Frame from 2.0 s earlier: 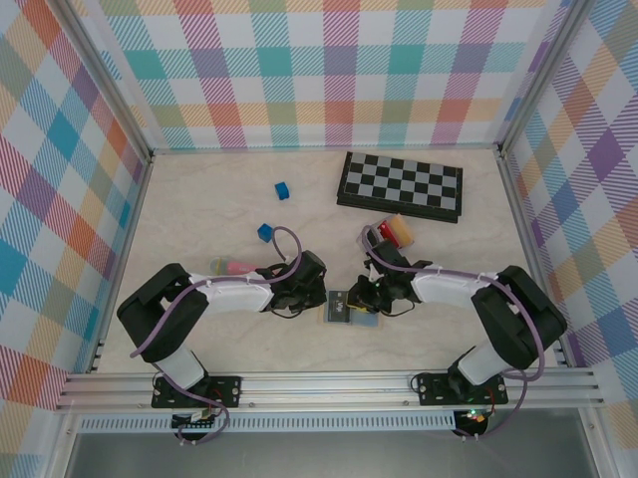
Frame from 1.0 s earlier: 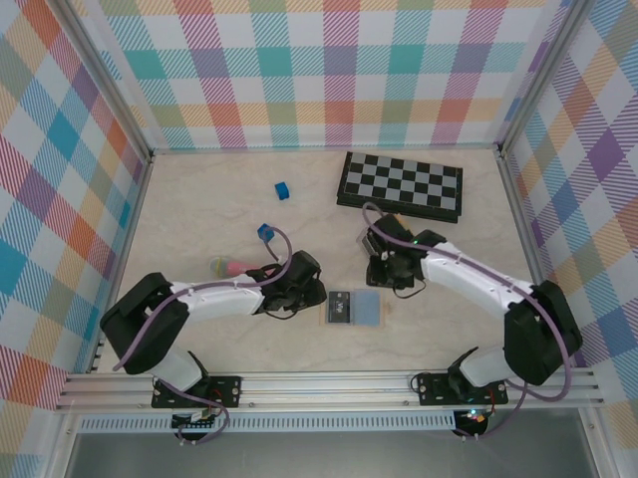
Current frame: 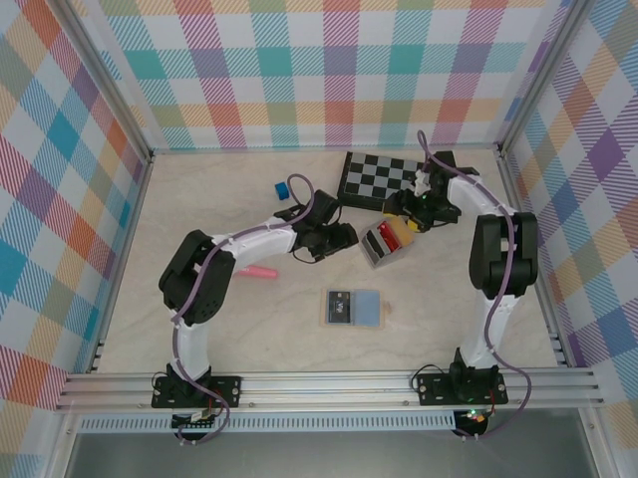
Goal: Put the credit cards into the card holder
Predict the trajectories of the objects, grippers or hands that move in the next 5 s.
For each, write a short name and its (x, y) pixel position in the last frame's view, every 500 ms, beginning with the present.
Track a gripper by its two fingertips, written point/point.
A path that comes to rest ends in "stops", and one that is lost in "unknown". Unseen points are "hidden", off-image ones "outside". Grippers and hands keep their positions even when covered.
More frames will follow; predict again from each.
robot's left gripper: (332, 251)/(352, 242) (343, 249)/(360, 240) (348, 249)/(359, 242) stops
robot's right gripper: (384, 215)/(402, 226) (386, 222)/(405, 231) (386, 225)/(403, 226) (375, 235)/(386, 234) (376, 240)/(387, 237) (381, 236)/(389, 234) (382, 235)/(388, 233) (385, 231)/(386, 231) (379, 234)/(379, 234) (372, 240)/(375, 240) (371, 242)/(374, 242)

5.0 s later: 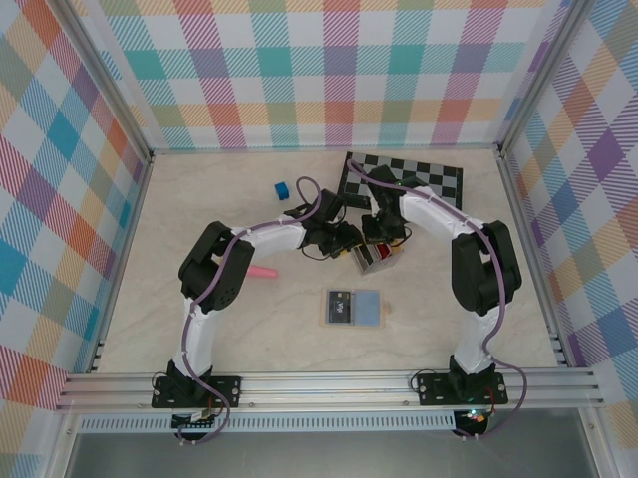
red card with black stripe: (381, 246) (379, 248) (377, 233) (367, 215) (363, 206) (363, 203) (364, 200) (364, 201) (365, 202) (365, 203) (358, 213)
red VIP card: hidden hidden (377, 233) (367, 215) (363, 206) (363, 203) (364, 200) (366, 201) (367, 201) (369, 201) (377, 208)
robot's left gripper: (348, 249)/(358, 244) (348, 250)/(358, 244) (337, 254)/(355, 244) (340, 218)/(354, 201) (357, 206)/(361, 197) (360, 198)/(360, 198) (362, 197)/(362, 196) (361, 199)/(362, 196) (361, 199)/(362, 196) (360, 201)/(361, 199) (357, 204)/(358, 202)
robot's right gripper: (371, 242)/(374, 242) (372, 243)/(373, 243) (384, 223)/(384, 223) (373, 209)/(373, 209) (370, 200)/(370, 200) (368, 199)/(372, 204) (367, 200)/(369, 203) (369, 199)/(371, 202) (372, 198)/(374, 200) (375, 198)/(376, 199) (384, 198)/(384, 198)

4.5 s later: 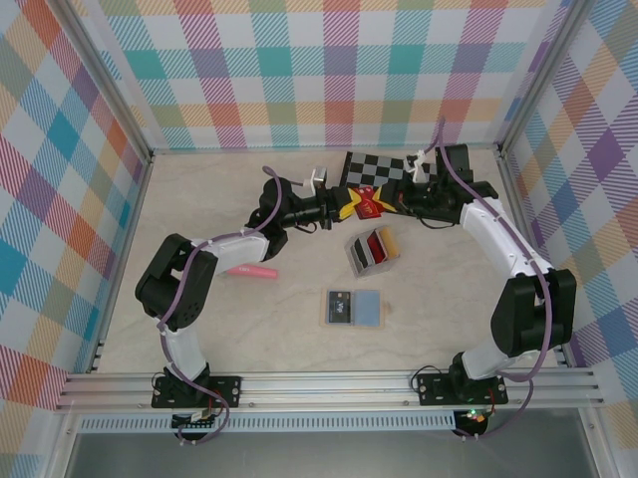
red card with black stripe: (365, 203) (358, 213) (352, 223) (344, 239) (343, 240) (343, 259) (346, 293) (346, 300) (351, 303) stops
red VIP card: (369, 201) (377, 208) (386, 215) (375, 240) (377, 246) stops
robot's left gripper: (361, 201)/(361, 199) (357, 204)/(358, 202) (346, 220)/(346, 220) (338, 235)/(338, 235) (338, 236)/(338, 236) (339, 255)/(339, 255) (345, 289)/(345, 289) (345, 296)/(345, 296) (350, 299)/(350, 299) (350, 300)/(350, 300) (355, 299)/(355, 299)
robot's right gripper: (375, 198)/(376, 199) (384, 198)/(384, 198) (391, 209)/(391, 209) (376, 233)/(376, 233) (377, 234)/(378, 233) (372, 242)/(384, 241) (365, 293)/(368, 294) (373, 304)/(377, 305) stops

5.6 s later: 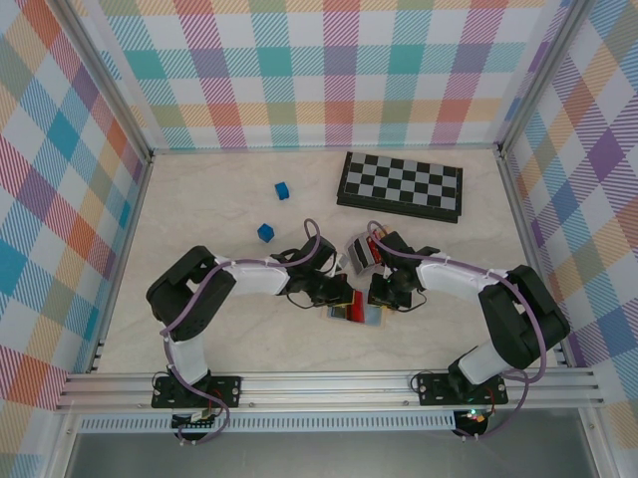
robot's left gripper: (352, 303)/(353, 303) (352, 304)/(355, 304) (356, 303)/(359, 302) (350, 303)/(356, 302) (353, 301)/(354, 301) (358, 303)/(359, 302) (358, 305)/(364, 304) (357, 305)/(361, 305) (351, 297)/(361, 296) (334, 252)/(347, 246) (345, 255)/(358, 247)
robot's right gripper: (373, 303)/(378, 304) (371, 302)/(377, 304) (372, 299)/(382, 302) (380, 303)/(385, 305) (379, 303)/(383, 304) (378, 303)/(382, 304) (378, 303)/(383, 305) (378, 302)/(383, 304) (378, 284)/(389, 287) (390, 238)/(405, 239) (387, 234)/(404, 234)

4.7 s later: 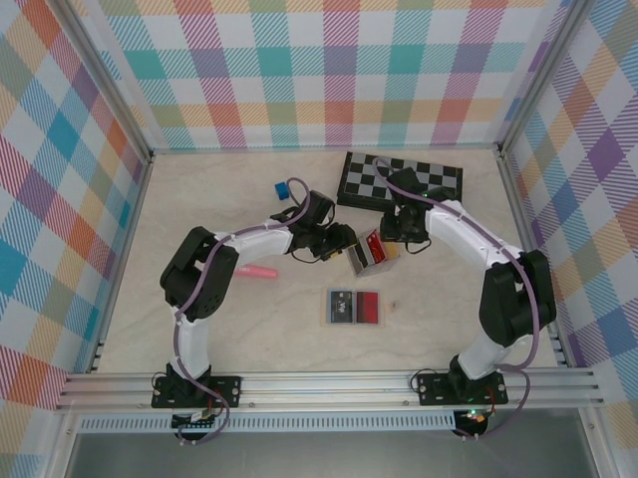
robot's right gripper: (388, 235)/(405, 236) (387, 235)/(405, 235) (386, 239)/(403, 237) (388, 236)/(404, 233) (390, 234)/(399, 232) (392, 232)/(398, 230) (392, 227)/(395, 227) (384, 227)/(396, 225) (385, 237)/(402, 233) (388, 236)/(402, 233) (392, 233)/(395, 232)

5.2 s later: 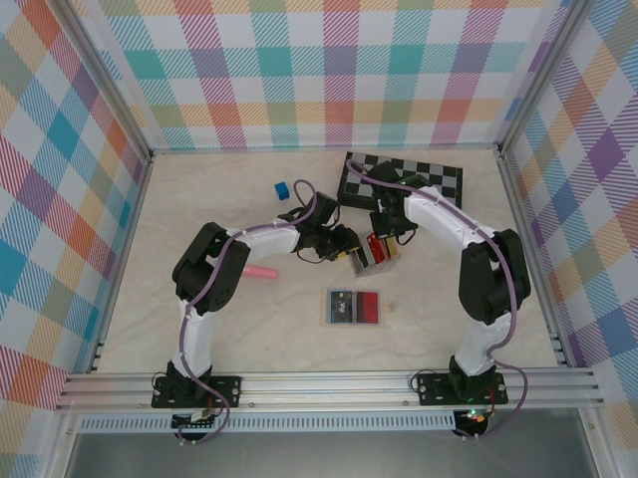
orange card with black stripe: (390, 243) (386, 234) (378, 225) (375, 222) (376, 217) (380, 262) (384, 300) (385, 304) (385, 303) (382, 300) (385, 297)
robot's left gripper: (349, 253)/(357, 248) (340, 255)/(355, 247) (352, 230)/(367, 218) (368, 220)/(369, 218) (369, 211)/(369, 211) (344, 243)/(354, 232) (318, 295)/(335, 288) (318, 303)/(334, 297) stops
robot's right gripper: (390, 231)/(391, 231) (386, 227)/(386, 227) (384, 219)/(384, 219) (382, 215)/(382, 215) (380, 211)/(381, 213) (387, 236)/(387, 236) (391, 300)/(391, 300) (387, 296)/(387, 296) (390, 296)/(390, 296) (382, 292)/(382, 292) (388, 290)/(388, 291)

